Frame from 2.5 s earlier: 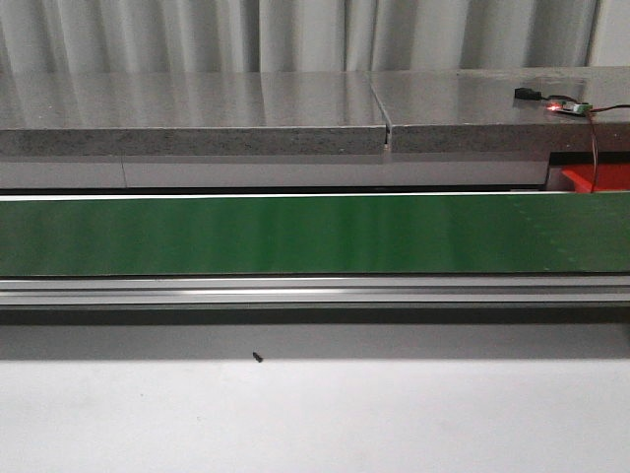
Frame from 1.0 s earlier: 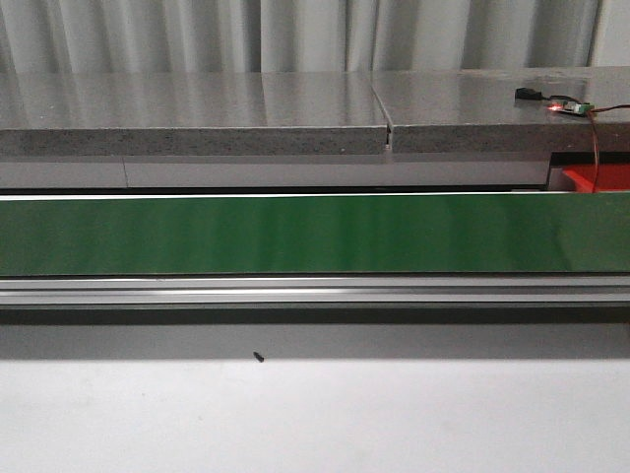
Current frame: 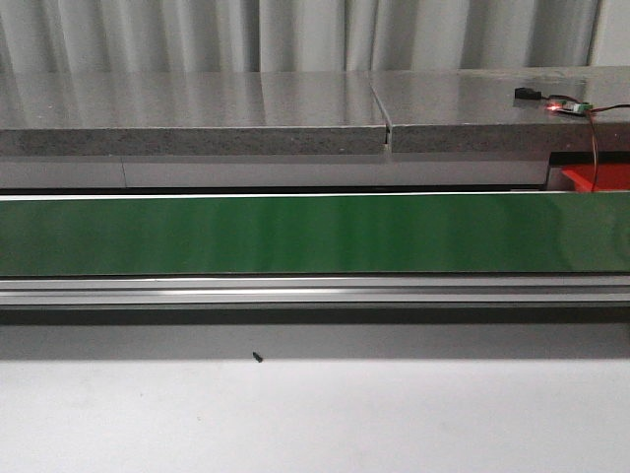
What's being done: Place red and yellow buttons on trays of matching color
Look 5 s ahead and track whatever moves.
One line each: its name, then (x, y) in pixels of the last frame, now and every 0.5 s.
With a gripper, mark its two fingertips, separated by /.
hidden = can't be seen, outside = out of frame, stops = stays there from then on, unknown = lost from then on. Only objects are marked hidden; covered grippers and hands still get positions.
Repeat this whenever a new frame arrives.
yellow push button: hidden hidden hidden hidden hidden (5, 219) (16, 206) (44, 202) (76, 201) (109, 200) (144, 200)

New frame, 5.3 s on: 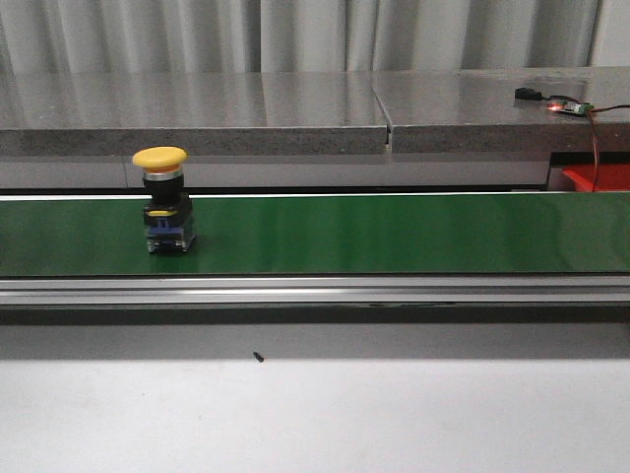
yellow push button: (165, 200) (203, 200) (241, 199) (276, 199) (312, 198) (349, 198) (387, 197) (425, 197) (470, 176) (522, 141) hidden
red push button: hidden hidden hidden (2, 231) (10, 206) (36, 199) (70, 197) (105, 197) (140, 196) (176, 196) (211, 196)
robot's right gripper: outside outside outside outside outside outside (628, 47)/outside (468, 100)/(546, 89) (424, 183)/(484, 171) (476, 150)/(515, 144) outside

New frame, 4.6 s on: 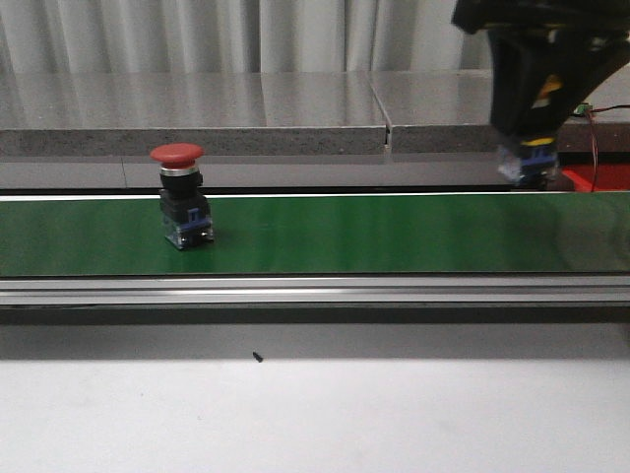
red push button: (183, 196) (218, 196) (253, 195) (289, 195) (324, 194) (363, 194) (404, 193) (439, 193) (463, 193) (559, 146) hidden
robot's right gripper: (512, 123)/(553, 119) outside outside outside outside outside (593, 143)/outside (486, 156)/(539, 148) (454, 173)/(484, 171) (512, 113)/(544, 113) outside

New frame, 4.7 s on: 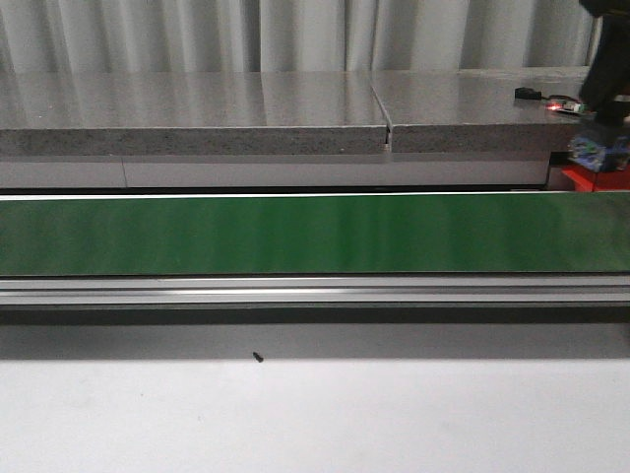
robot's right gripper: (595, 98)/(628, 102) outside outside outside outside outside outside outside outside outside outside

